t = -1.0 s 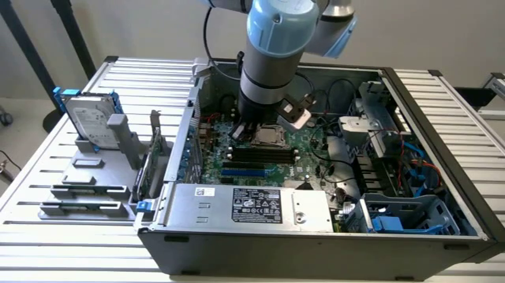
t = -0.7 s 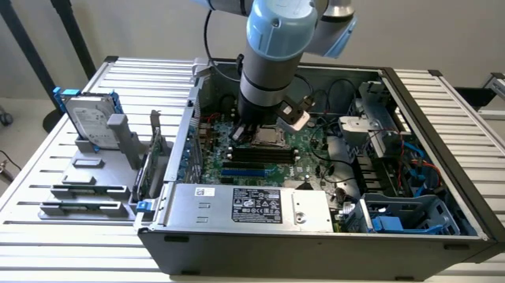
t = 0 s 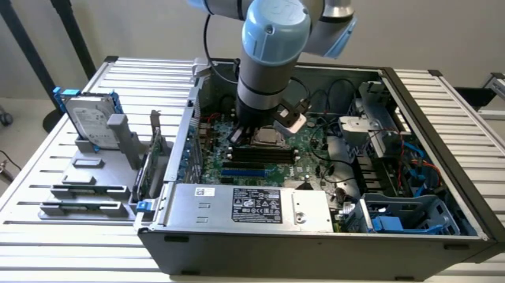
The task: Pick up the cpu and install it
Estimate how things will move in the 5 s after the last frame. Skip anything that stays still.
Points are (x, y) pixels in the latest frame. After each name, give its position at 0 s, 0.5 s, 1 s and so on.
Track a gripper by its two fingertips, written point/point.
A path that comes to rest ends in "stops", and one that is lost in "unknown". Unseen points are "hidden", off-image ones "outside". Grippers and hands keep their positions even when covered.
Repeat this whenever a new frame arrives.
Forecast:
gripper: (248, 141)/(248, 141) (248, 142)/(248, 142) (248, 143)/(248, 143) (247, 144)/(248, 143) (247, 144)/(248, 143) (247, 144)/(247, 144) (247, 144)/(247, 144) (247, 137)/(248, 137) (247, 132)/(248, 131) (247, 129)/(247, 129) (246, 128)/(246, 128)

